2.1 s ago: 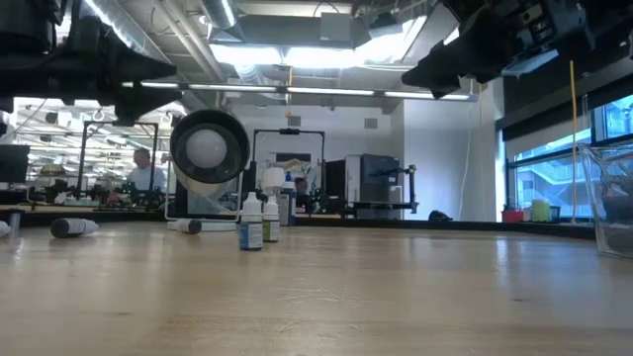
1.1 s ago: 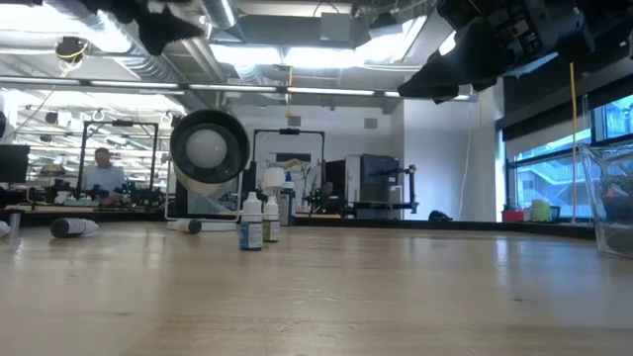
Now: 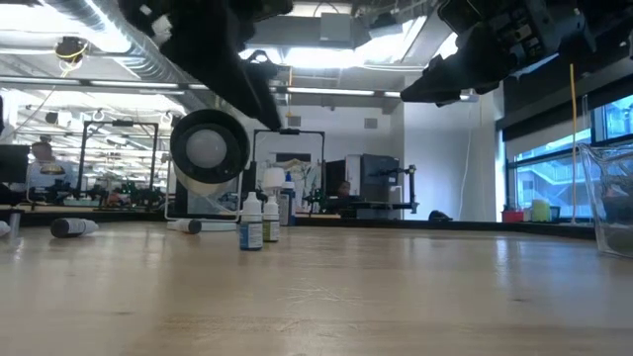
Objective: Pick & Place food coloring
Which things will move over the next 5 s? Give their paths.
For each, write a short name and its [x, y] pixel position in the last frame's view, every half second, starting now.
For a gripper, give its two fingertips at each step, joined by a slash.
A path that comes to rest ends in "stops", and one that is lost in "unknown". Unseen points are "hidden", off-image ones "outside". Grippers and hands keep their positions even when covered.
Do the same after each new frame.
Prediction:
blue food coloring bottle: [251, 223] [251, 223] [251, 223] [250, 224] [252, 222] [314, 167] [366, 117] [387, 92] [397, 87] [405, 88] [495, 80]
robot's left gripper: [279, 132]/[258, 119] [268, 209]/[250, 210] [265, 218]/[246, 221] [262, 218]/[250, 220] [261, 218]/[253, 220] [320, 162]/[317, 162] [375, 96]/[378, 96] [391, 76]/[396, 75] [394, 74]/[398, 72] [384, 77]/[392, 76] [338, 86]/[339, 89]
robot's right gripper: [415, 87]/[402, 97] [415, 88]/[402, 97] [415, 88]/[403, 98] [415, 88]/[403, 98] [415, 88]/[403, 98] [421, 78]/[405, 91] [389, 101]/[377, 110] [389, 95]/[375, 106] [385, 94]/[378, 100] [398, 95]/[393, 101] [500, 117]/[494, 124]

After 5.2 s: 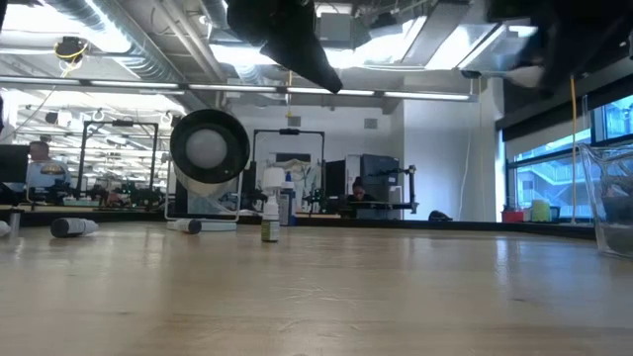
green food coloring bottle: [271, 221] [271, 221] [271, 221] [271, 221] [271, 221] [271, 221] [271, 220] [272, 220] [277, 216] [374, 140] [435, 59]
robot's left gripper: [336, 88]/[338, 91] [336, 89]/[337, 92] [337, 88]/[337, 91] [338, 86]/[338, 90] [316, 126]/[311, 128] [277, 184]/[271, 184] [279, 200]/[275, 200] [275, 215]/[272, 217] [277, 213]/[275, 214] [374, 134]/[376, 131] [434, 43]/[436, 38]
robot's right gripper: [555, 87]/[549, 97] outside outside outside outside outside outside outside outside [575, 11]/[546, 45] [472, 35]/[468, 47]

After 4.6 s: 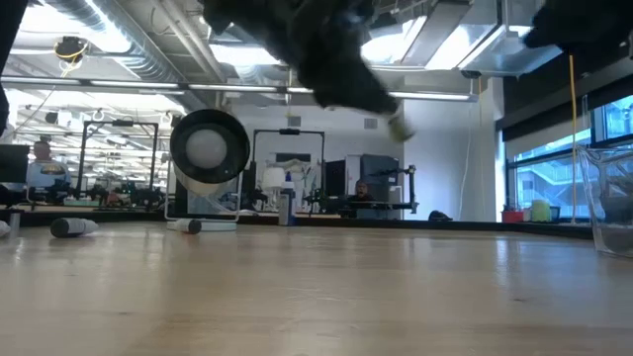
green food coloring bottle: [397, 122] [444, 44] [451, 25] [454, 12] [454, 13] [473, 28] hidden hidden hidden hidden hidden
robot's left gripper: [393, 113]/[394, 110] [436, 38]/[438, 32] [442, 20]/[445, 14] [446, 7]/[449, 0] [444, 12]/[448, 3] [414, 79]/[420, 71] [354, 149]/[352, 149] [322, 171]/[318, 172] [245, 192]/[243, 199] [184, 191]/[177, 199] [153, 190]/[147, 197]
robot's right gripper: [543, 17]/[521, 44] [474, 36]/[467, 49] [461, 21]/[454, 35] [456, 29]/[451, 38] [458, 30]/[454, 37] [487, 47]/[482, 54] outside outside outside outside outside

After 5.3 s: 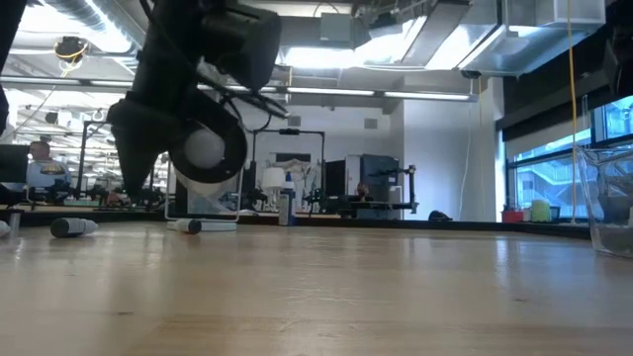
red food coloring bottle: [185, 225] [186, 225] [186, 225] [187, 225] [186, 226] [183, 226] [232, 215] [323, 164] [387, 110] [400, 88] [402, 86]
round lamp on white stand: [207, 169] [206, 171] [207, 173] [212, 177] stops
robot's left gripper: [135, 186]/[130, 194] [136, 192]/[129, 203] [180, 195]/[177, 207] [195, 206]/[185, 214] [191, 227]/[175, 233] [184, 235]/[176, 239] [216, 225]/[210, 228] [336, 177]/[336, 174] [397, 112]/[397, 105] [404, 98]/[404, 90] [407, 93]/[407, 85]
robot's right gripper: outside outside outside outside outside outside outside outside/[549, 20] [480, 19]/[468, 50] [430, 38]/[417, 63] [409, 63]/[401, 80]

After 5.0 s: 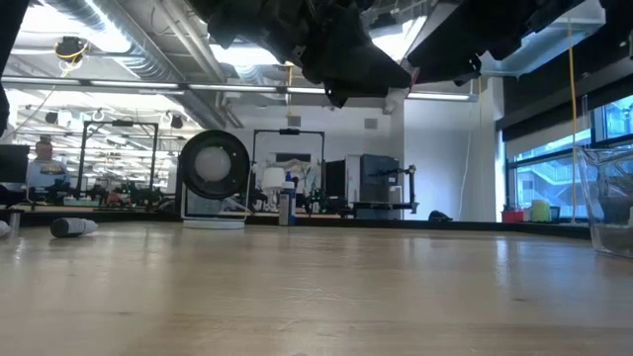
red food coloring bottle: [402, 86] [402, 85] [435, 75] [521, 47] hidden hidden hidden hidden hidden hidden [628, 229]
robot's left gripper: [407, 93]/[407, 85] [409, 90]/[409, 82] [404, 100]/[404, 89] [340, 170]/[337, 162] [314, 186]/[309, 178] [311, 189]/[306, 180] [250, 210]/[245, 196] [138, 211]/[132, 205] [110, 216]/[79, 205] [7, 216]/outside outside
robot's right gripper: [409, 63]/[402, 80] [406, 70]/[403, 76] [408, 70]/[405, 76] [572, 9]/[557, 28] outside outside outside outside outside outside outside

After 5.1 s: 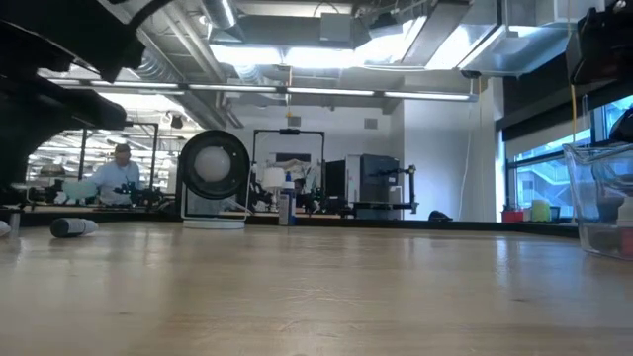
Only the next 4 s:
dark food coloring bottle: hidden hidden [161, 164] [294, 79] hidden hidden hidden [451, 10] hidden
robot's left gripper: outside outside [37, 202]/[17, 202] [326, 65]/[328, 62] outside outside outside [374, 15]/[382, 7] [315, 79]/[312, 81]
robot's right gripper: outside outside outside outside outside outside outside [505, 40]/[493, 50] outside

